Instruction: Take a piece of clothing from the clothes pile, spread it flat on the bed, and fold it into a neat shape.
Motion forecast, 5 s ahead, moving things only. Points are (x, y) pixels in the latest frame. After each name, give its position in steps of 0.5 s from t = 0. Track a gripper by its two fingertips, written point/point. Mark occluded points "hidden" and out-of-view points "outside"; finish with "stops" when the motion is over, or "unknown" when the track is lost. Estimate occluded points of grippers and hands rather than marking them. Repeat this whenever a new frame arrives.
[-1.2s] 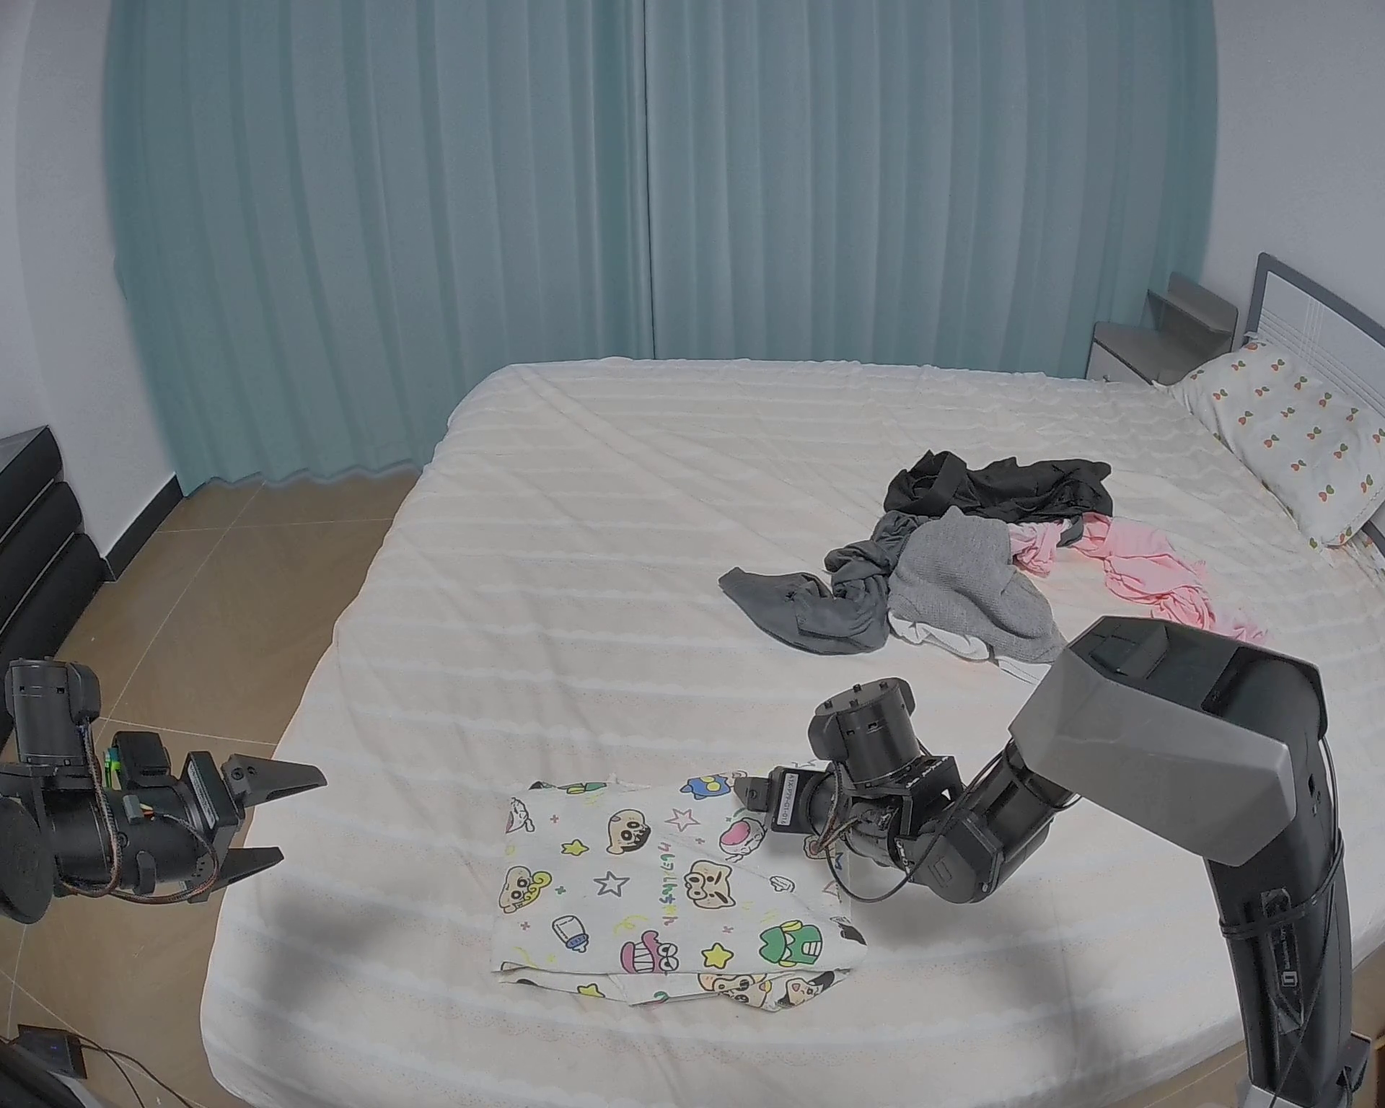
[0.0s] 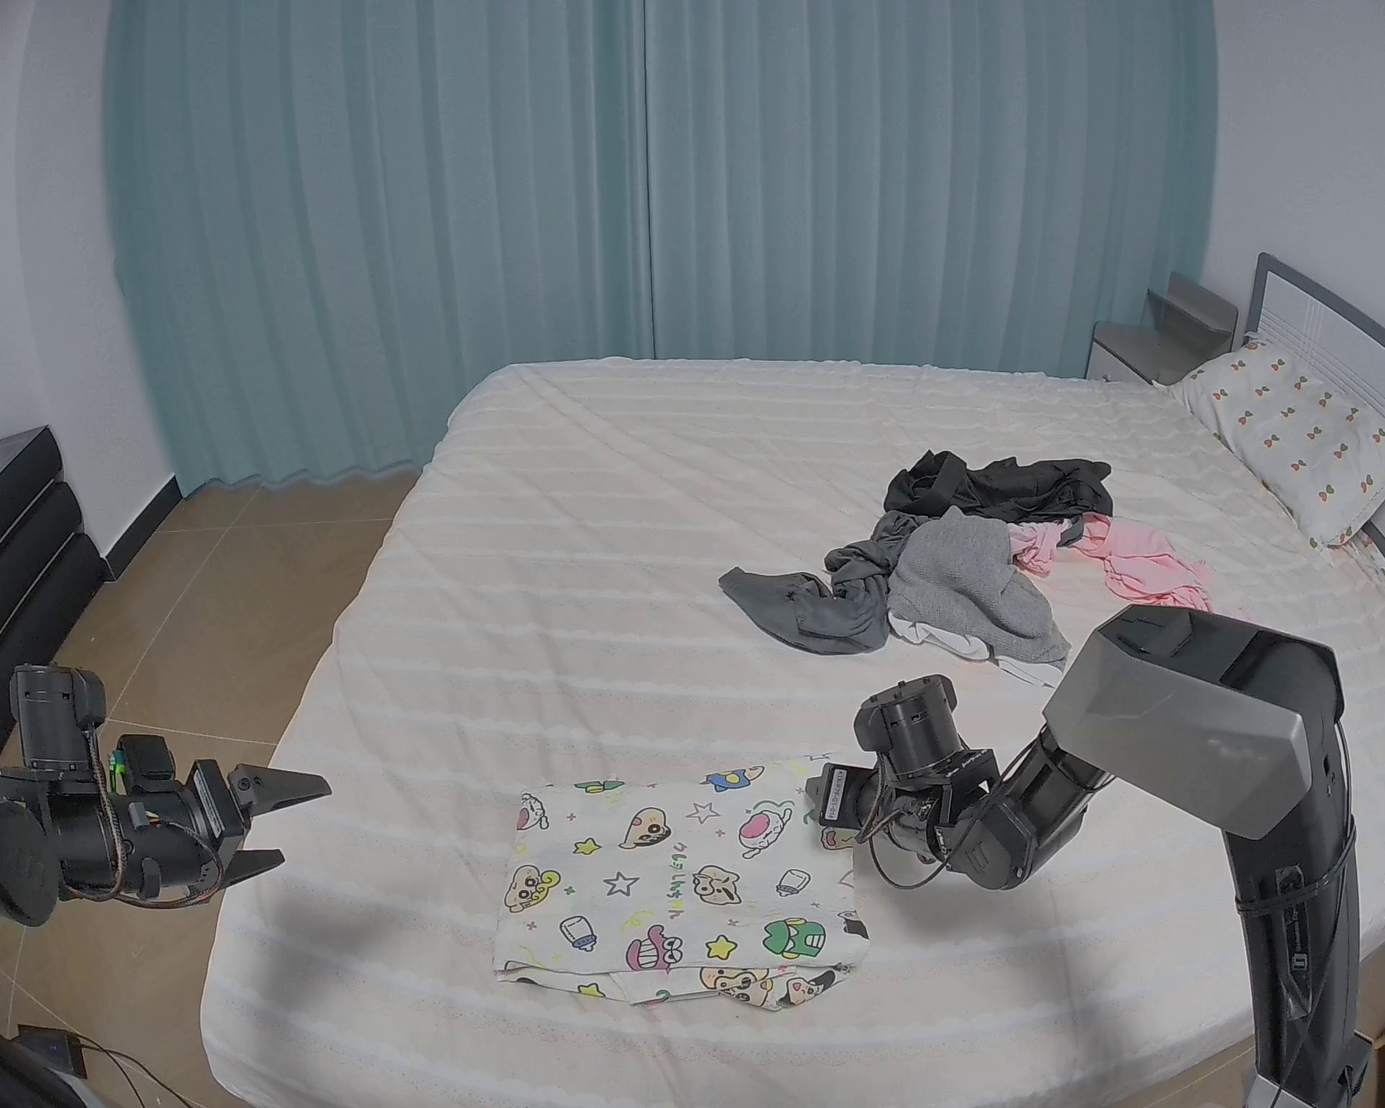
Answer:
white cartoon-print garment: (677, 885) (677, 885) (677, 885) (677, 885) (677, 884) (679, 887) (687, 889) (714, 889) (745, 889) (746, 898) (741, 909)
robot's left gripper: (284, 858)/(330, 796) (374, 844)/(448, 814) (497, 855)/(583, 848) (518, 875)/(605, 871) (570, 868)/(576, 868) (566, 846)/(573, 845) (589, 844)/(596, 843) (617, 846)/(624, 845) (646, 854)/(653, 853) (647, 859)/(654, 858) (630, 869)/(637, 868)
robot's right gripper: (808, 786)/(880, 795) (799, 833)/(893, 839) (774, 857)/(869, 859) (758, 865)/(846, 865) (780, 861)/(785, 862) (791, 846)/(797, 847) (798, 842)/(803, 843) (816, 839)/(822, 840) (842, 833)/(848, 834) (846, 836)/(851, 838) (841, 858)/(847, 859)

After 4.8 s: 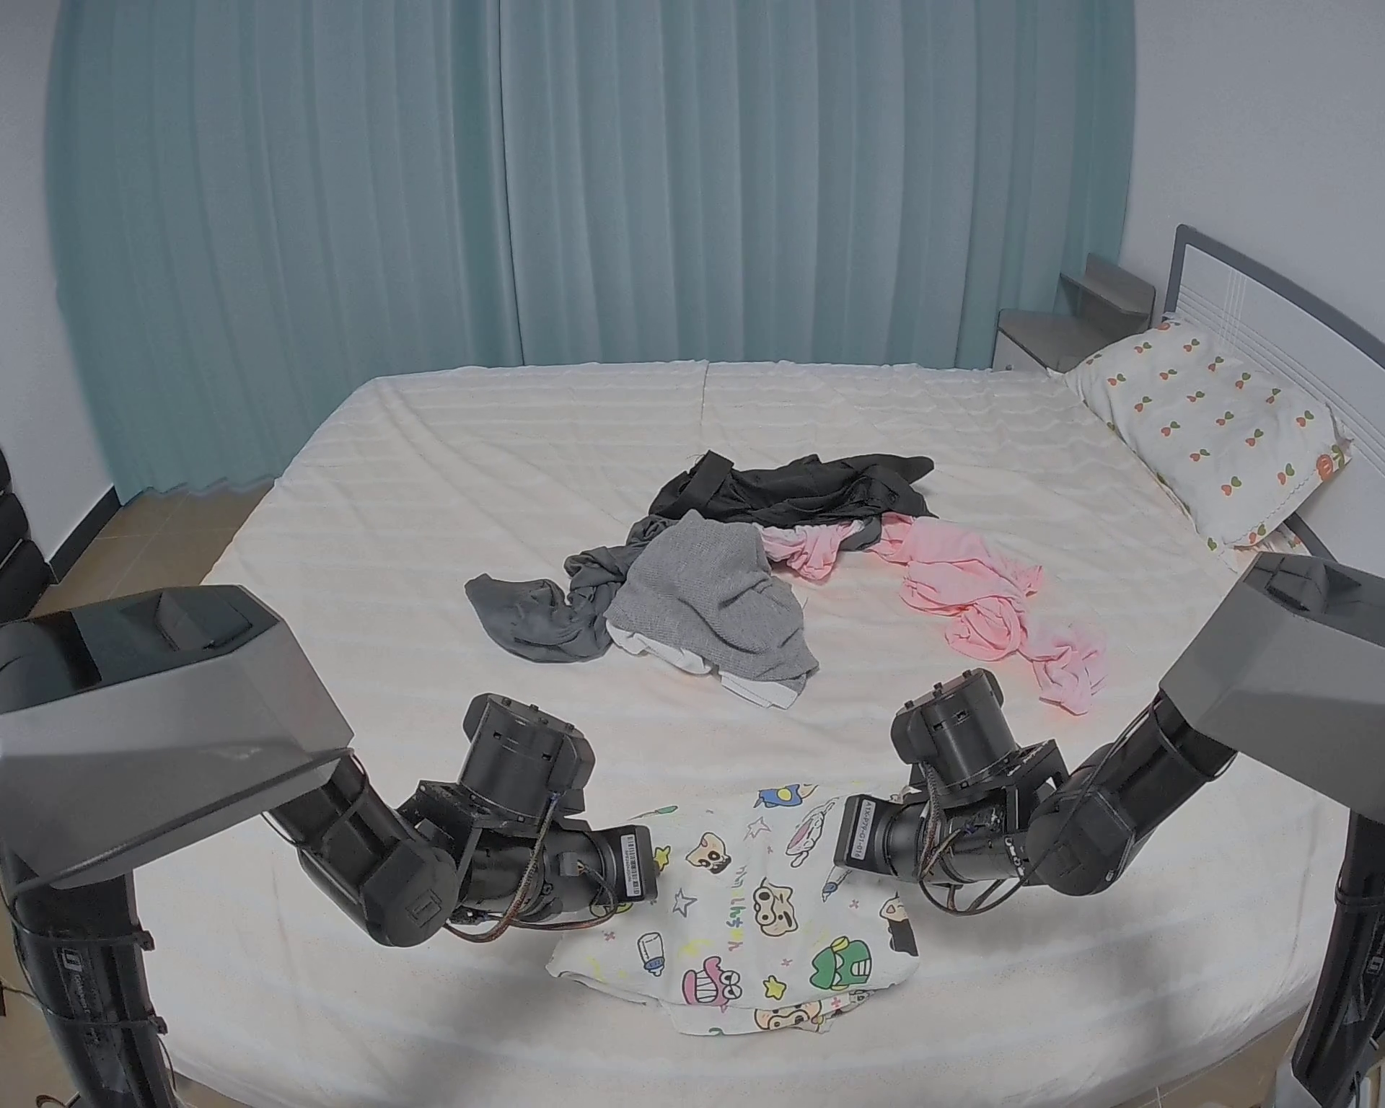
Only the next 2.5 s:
robot's left gripper: (636, 869)/(643, 868) (620, 879)/(631, 878) (546, 864)/(644, 846) (421, 741)/(521, 712) (188, 787)/(290, 762) (22, 879)/(93, 858)
robot's right gripper: (843, 850)/(848, 851) (841, 869)/(847, 870) (846, 862)/(943, 880) (985, 727)/(1084, 753) (1237, 742)/(1310, 761) (1370, 853)/outside

